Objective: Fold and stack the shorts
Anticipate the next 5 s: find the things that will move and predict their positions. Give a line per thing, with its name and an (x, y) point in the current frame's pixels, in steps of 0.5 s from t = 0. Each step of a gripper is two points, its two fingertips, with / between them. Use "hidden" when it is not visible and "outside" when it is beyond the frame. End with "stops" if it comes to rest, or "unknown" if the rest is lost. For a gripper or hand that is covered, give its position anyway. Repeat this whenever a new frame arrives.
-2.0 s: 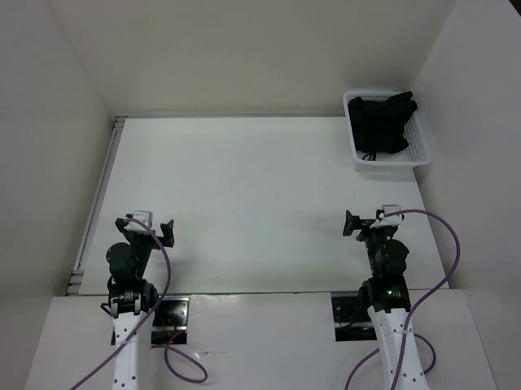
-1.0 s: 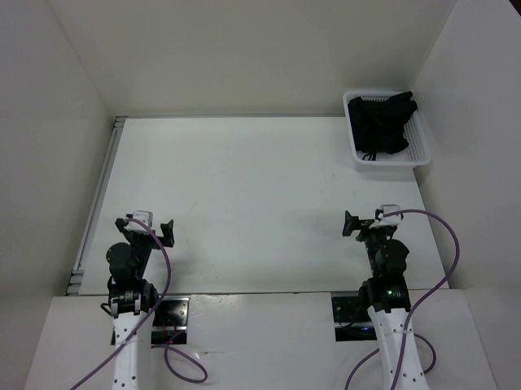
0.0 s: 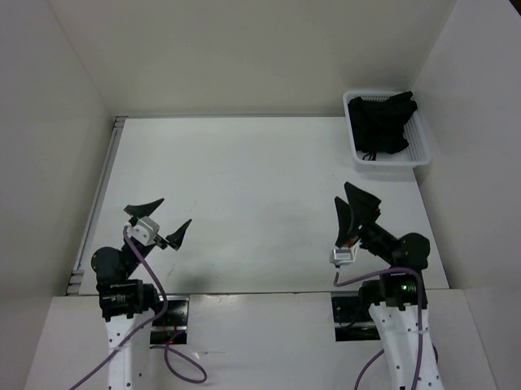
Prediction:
black shorts: (379, 123) (379, 123) (379, 123) (379, 123) (379, 123) (379, 123) (379, 123) (379, 117) (366, 106) (326, 108) (270, 166)
robot's left gripper: (165, 199)/(190, 217) (176, 164)/(196, 176) (180, 171)/(199, 179) (181, 174)/(199, 182) (181, 177)/(200, 184) (181, 178)/(200, 185) (182, 179)/(200, 186) (181, 181)/(199, 191) (174, 176)/(195, 188) (152, 167)/(178, 177) (148, 168)/(173, 175)
robot's right gripper: (334, 197)/(343, 183) (339, 59)/(374, 43) (331, 98)/(354, 104) (364, 108)/(377, 114) (361, 116)/(377, 121) (359, 130)/(371, 133) (363, 132)/(363, 132) (365, 99)/(365, 99) (373, 40)/(373, 40) outside (277, 70)/(302, 73)

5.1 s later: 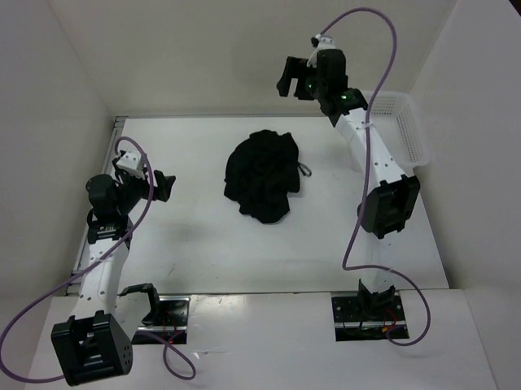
black shorts: (262, 174) (266, 171) (266, 171) (266, 171) (268, 170) (281, 173) (279, 172) (276, 165) (267, 164) (268, 197) (269, 210)
robot's left gripper: (148, 168)/(174, 176) (152, 173)/(177, 182) (155, 176)/(179, 185) (162, 184)/(183, 192) (195, 195)/(213, 203) (231, 202)/(248, 215) (250, 204)/(265, 218) (239, 194)/(239, 194) (208, 168)/(208, 168) (193, 228)/(204, 235) (190, 209)/(207, 217)
robot's right gripper: (277, 85)/(302, 87) (289, 174)/(306, 169) (302, 173)/(318, 171) (298, 182)/(308, 182) (308, 164)/(308, 164) (327, 149)/(327, 149) (332, 151)/(332, 151) (333, 144)/(333, 144) (313, 161)/(313, 161) (329, 224)/(329, 224) (338, 235)/(341, 221)

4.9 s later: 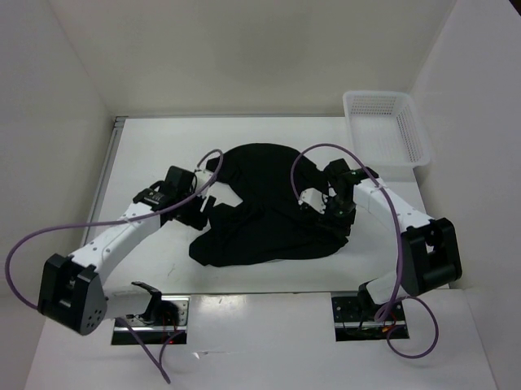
black shorts: (269, 210) (269, 210) (269, 209) (267, 197) (267, 198) (267, 200) (264, 202) (261, 205) (257, 212) (254, 217) (253, 217)
robot's left gripper: (189, 215)/(206, 224) (204, 207)/(220, 215) (217, 211)/(219, 212) (197, 185)/(197, 185) (180, 181)/(200, 187) (183, 222)/(200, 229) (190, 226)/(205, 233) (196, 233)/(196, 233) (172, 260)/(177, 263) (180, 213)/(195, 219) (186, 200)/(201, 204)
robot's right gripper: (339, 237)/(342, 223) (334, 235)/(337, 222) (336, 246)/(339, 235) (338, 240)/(338, 240) (332, 235)/(338, 219) (330, 223)/(334, 207) (328, 250)/(327, 234) (331, 249)/(331, 249) (319, 258)/(319, 258) (311, 248)/(308, 234) (306, 248)/(304, 234)

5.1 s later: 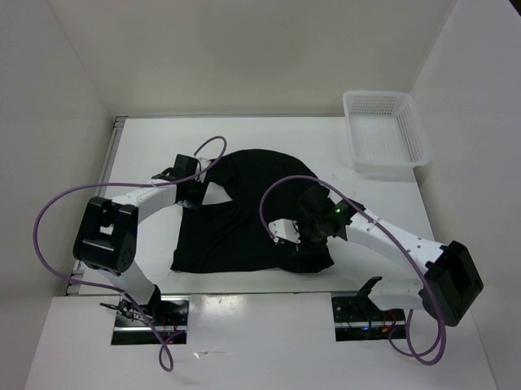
black shorts: (253, 217) (251, 214) (250, 213) (249, 213) (248, 212) (247, 209) stops
robot's left gripper: (185, 202)/(198, 206) (188, 203)/(189, 204) (176, 199)/(180, 200) (179, 199)/(181, 199) (170, 193)/(170, 193) (159, 188)/(172, 190) (168, 196)/(174, 196) (169, 193)/(175, 192) (167, 199)/(172, 198) (169, 199)/(173, 199) (175, 196)/(175, 196)
robot's right gripper: (307, 251)/(304, 237) (311, 269)/(305, 257) (308, 272)/(302, 263) (307, 273)/(300, 264) (306, 272)/(301, 264) (305, 271)/(299, 263) (306, 271)/(300, 263) stops

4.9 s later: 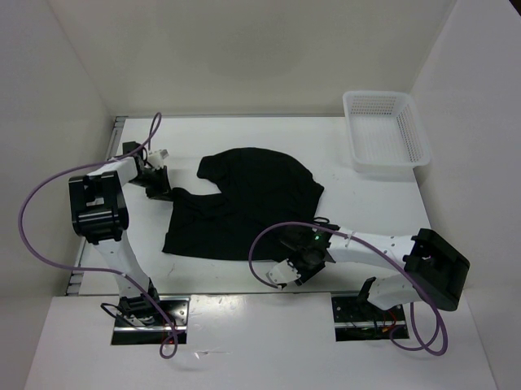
black shorts: (247, 208) (245, 207) (245, 207) (245, 207) (245, 207) (244, 210) (242, 215) (241, 220) (240, 223) stops
robot's left gripper: (176, 199)/(176, 199) (171, 179)/(171, 179) (164, 182)/(169, 181) (155, 238)/(165, 236) (163, 244)/(174, 243) (167, 251)/(167, 251) (146, 260)/(150, 261) (166, 182)/(176, 183) (197, 176)/(208, 177) (200, 176)/(204, 177) (192, 198)/(194, 198)
robot's right gripper: (309, 269)/(303, 261) (309, 269)/(303, 260) (303, 266)/(293, 247) (300, 259)/(291, 238) (310, 271)/(299, 252) (308, 268)/(305, 263) (303, 273)/(295, 264) (275, 212)/(277, 186) (294, 173)/(310, 164) (296, 178)/(312, 171) (294, 187)/(308, 180)

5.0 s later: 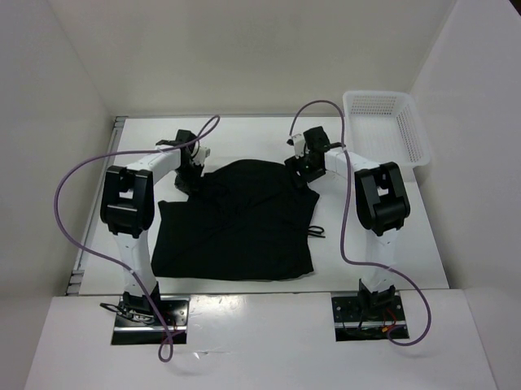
black shorts: (240, 225) (240, 225) (240, 225) (240, 225) (241, 224) (241, 208) (239, 205) (239, 208) (246, 217) (243, 219) (243, 219)
robot's left gripper: (193, 196)/(194, 196) (202, 152)/(212, 154) (203, 173)/(211, 174) (207, 180)/(211, 180) (211, 183)/(211, 183) (202, 129)/(202, 129) (173, 133)/(173, 133) (148, 141)/(148, 141) (153, 117)/(153, 117) (200, 200)/(211, 205) (199, 196)/(210, 202)
robot's right gripper: (294, 186)/(308, 179) (296, 186)/(309, 178) (299, 188)/(312, 179) (301, 190)/(314, 180) (304, 191)/(310, 186) (305, 165)/(305, 165) (302, 154)/(302, 154) (305, 156)/(305, 156) (296, 147)/(296, 147) (296, 177)/(296, 177) (295, 177)/(295, 177)

